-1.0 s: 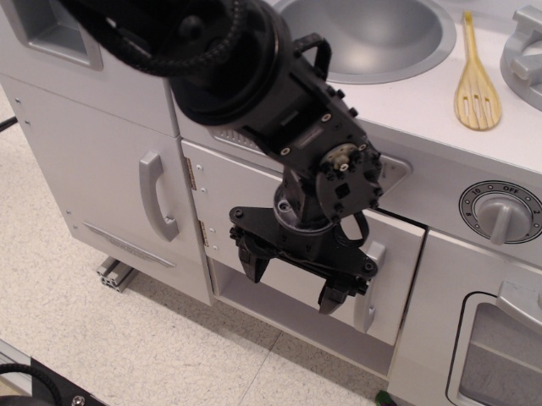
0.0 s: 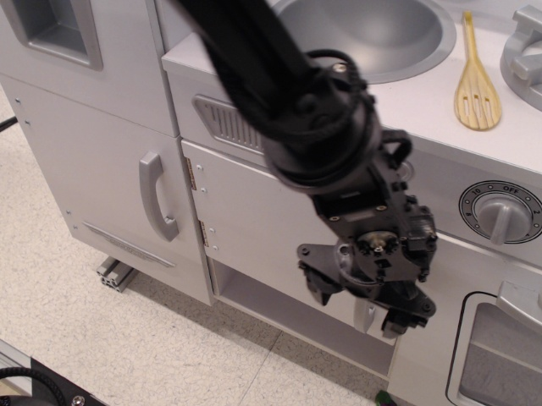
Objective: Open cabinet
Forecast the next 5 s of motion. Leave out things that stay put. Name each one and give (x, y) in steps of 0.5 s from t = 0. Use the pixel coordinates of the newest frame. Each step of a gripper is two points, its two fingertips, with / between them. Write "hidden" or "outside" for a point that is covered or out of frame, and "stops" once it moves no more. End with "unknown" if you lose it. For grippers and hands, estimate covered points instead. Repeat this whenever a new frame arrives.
white cabinet door: (300, 244) (300, 244) (300, 244) (296, 250) (284, 266) (284, 266) (284, 266) (274, 275) (252, 290) (183, 304) (139, 299)
black robot gripper: (324, 304)/(388, 337) (349, 286)/(407, 315) (351, 281)/(383, 295) (340, 292)/(363, 303) (297, 317)/(325, 336) (301, 250)/(363, 277) (336, 219)/(401, 247) (313, 245)/(375, 274) (281, 277)/(344, 310) (210, 310)/(269, 345) (167, 309)/(224, 344)

